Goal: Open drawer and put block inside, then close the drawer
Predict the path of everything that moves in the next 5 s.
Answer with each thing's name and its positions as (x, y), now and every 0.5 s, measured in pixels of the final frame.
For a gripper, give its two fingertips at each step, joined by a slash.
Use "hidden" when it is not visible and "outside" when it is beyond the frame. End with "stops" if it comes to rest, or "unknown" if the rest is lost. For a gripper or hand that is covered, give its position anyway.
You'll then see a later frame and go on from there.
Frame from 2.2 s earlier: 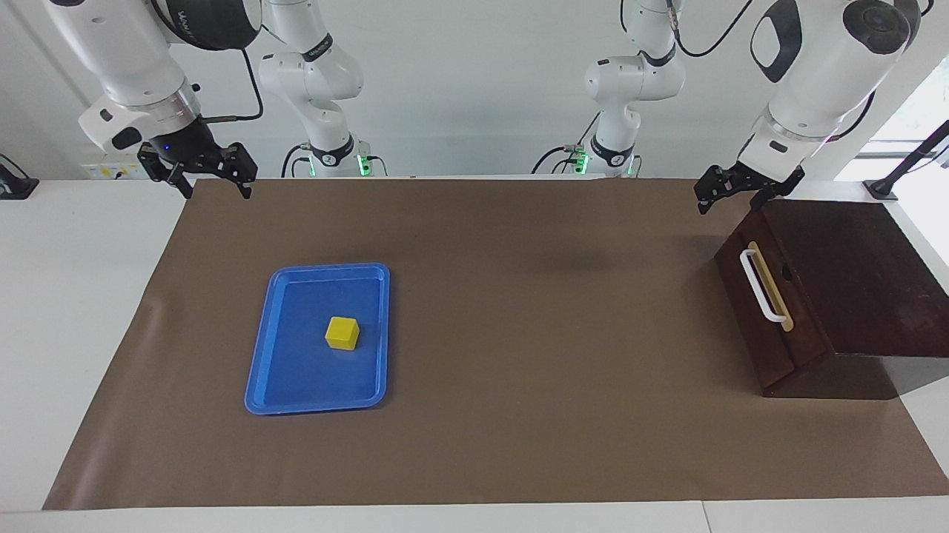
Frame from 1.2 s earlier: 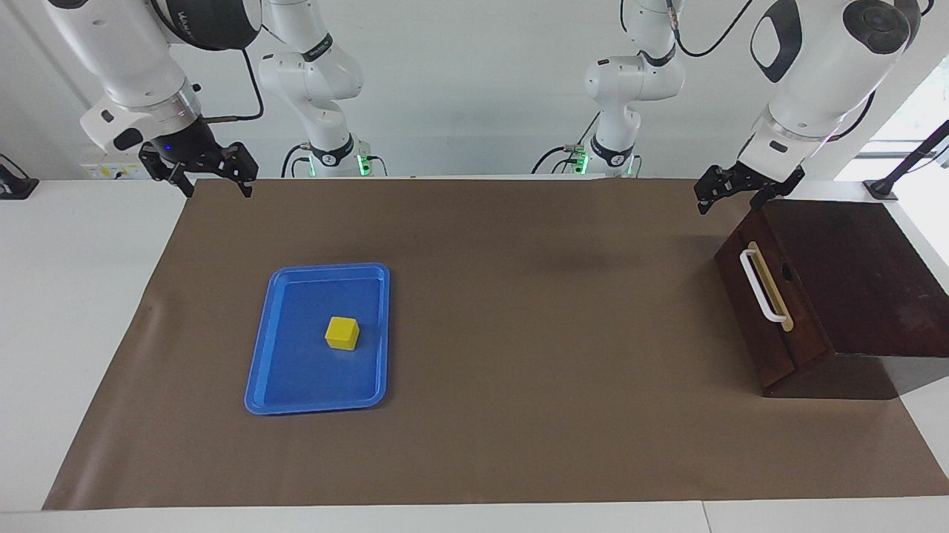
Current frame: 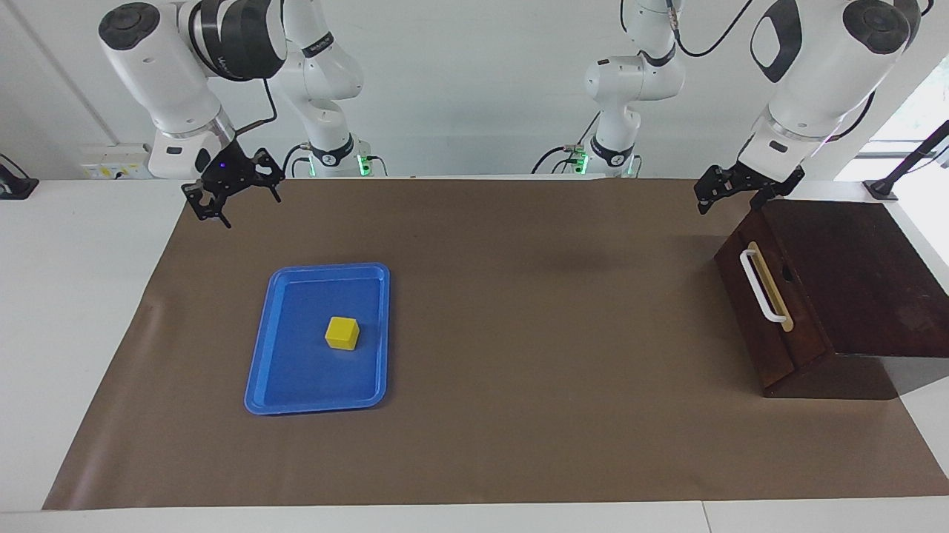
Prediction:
yellow block: (342, 333) (342, 333) (342, 333) (342, 333) (342, 333) (342, 333) (342, 333) (342, 333) (343, 332) (346, 327) (374, 314)
robot's right gripper: (244, 239)/(284, 210) (286, 282)/(307, 245) (308, 316)/(320, 280) (318, 340)/(328, 303) (329, 341)/(337, 305) (331, 340)/(338, 304) (326, 344)/(334, 309) (336, 345)/(343, 311) (337, 341)/(343, 317) (338, 340)/(344, 319) (353, 330)/(358, 307)

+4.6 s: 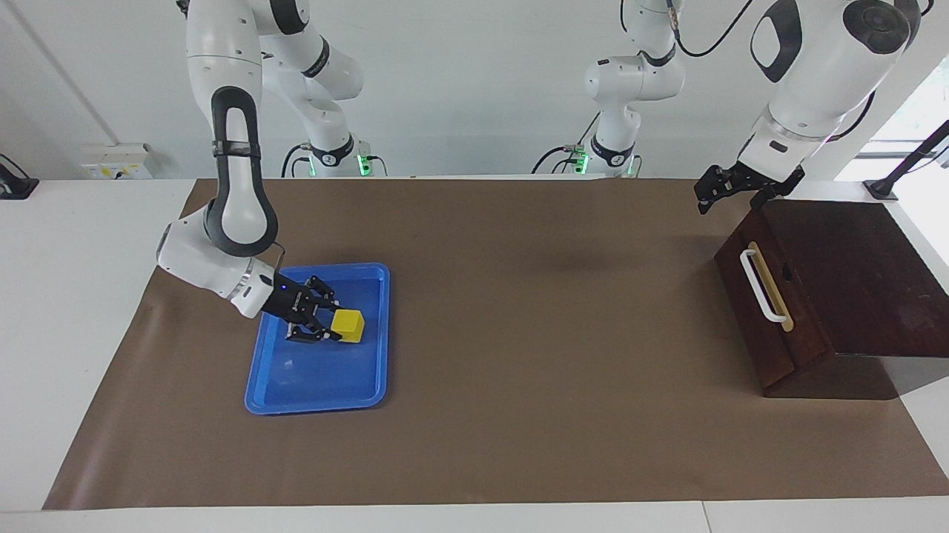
yellow block: (347, 326) (386, 309) (445, 298) (540, 272) (565, 261) (564, 262) (551, 268) (543, 271) (535, 275) stops
wooden drawer with white handle: (816, 289) (816, 289) (816, 289) (816, 289) (816, 289) (811, 289) (781, 290) (750, 291) (738, 292) stops
robot's left gripper: (705, 209)/(753, 206) (705, 209)/(753, 206) (703, 206)/(751, 203) (712, 255)/(760, 246) (716, 293)/(764, 284) (719, 309)/(766, 300) (657, 317)/(701, 306) (627, 316)/(670, 305) (633, 308)/(675, 293) (636, 308)/(660, 280) (630, 310)/(620, 272)
robot's right gripper: (340, 338)/(346, 317) (375, 325)/(380, 301) (479, 305)/(482, 281) (535, 282)/(537, 259) (558, 272)/(560, 251) (558, 273)/(560, 251) (536, 284)/(537, 262) (532, 285)/(533, 264) (527, 287)/(527, 265) stops

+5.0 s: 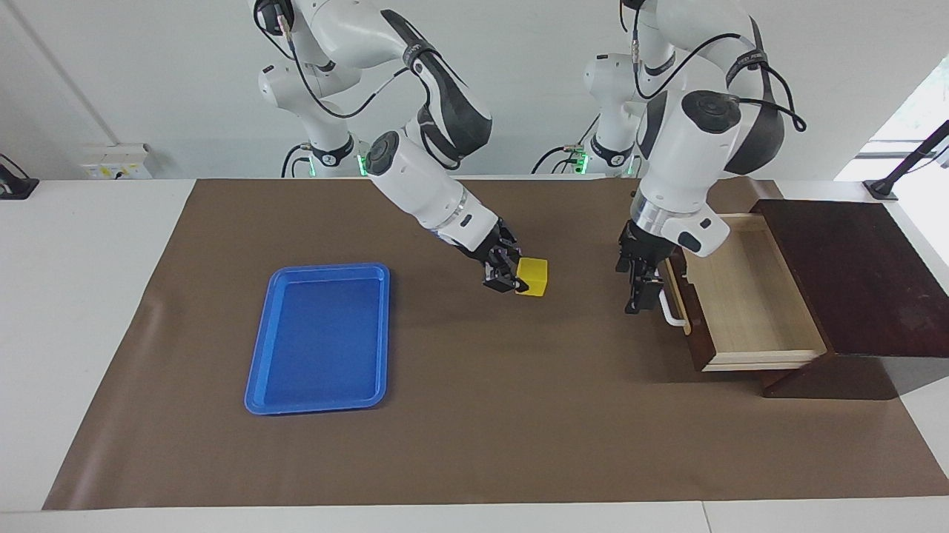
yellow block: (531, 277) (534, 276) (535, 272) (535, 271) (588, 274) (707, 269) (736, 272) (714, 275) stops
robot's left gripper: (633, 310)/(623, 272) (554, 293)/(548, 257) (547, 292)/(542, 261) (547, 290)/(544, 269) (571, 291)/(566, 269) (736, 284)/(722, 261) (744, 288)/(733, 266) (725, 288)/(715, 267) (750, 290)/(729, 254) (674, 294)/(657, 256) (668, 309)/(655, 272)
robot's right gripper: (524, 289)/(525, 267) (525, 289)/(526, 267) (529, 287)/(529, 265) (529, 284)/(529, 262) (530, 285)/(535, 245) (510, 290)/(517, 248) (411, 314)/(427, 271) (331, 322)/(361, 281) (262, 293)/(307, 263) (222, 202)/(274, 192) (216, 202)/(265, 203)

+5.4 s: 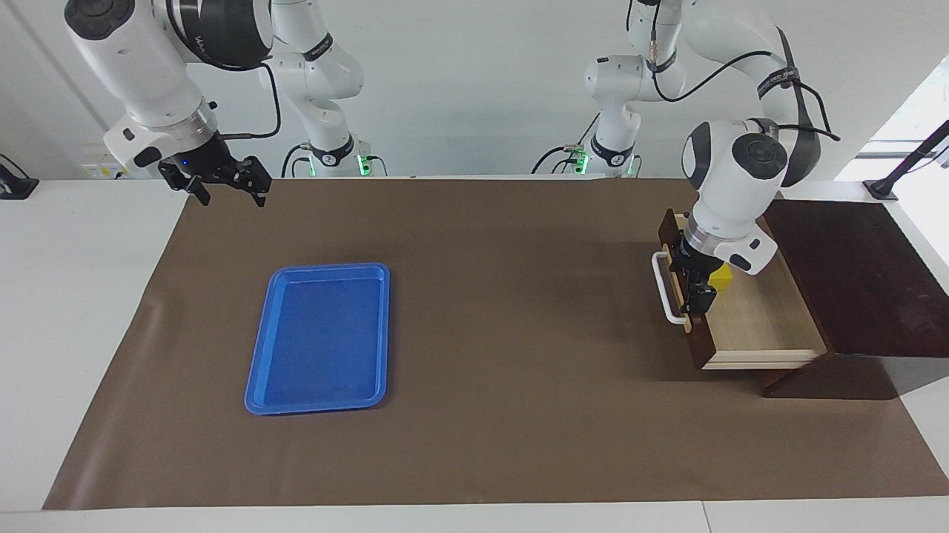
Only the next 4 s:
yellow block: (713, 275) (733, 275) hidden hidden hidden hidden hidden hidden hidden
wooden drawer with white handle: (740, 290) (758, 290) (801, 289) (816, 289) stops
robot's left gripper: (688, 310)/(677, 273) (711, 308)/(698, 271) (786, 304)/(767, 268) (795, 299)/(777, 262) (746, 247)/(765, 217) (723, 223)/(759, 206) (709, 218)/(752, 206) (711, 216)/(756, 206) (720, 213)/(766, 206)

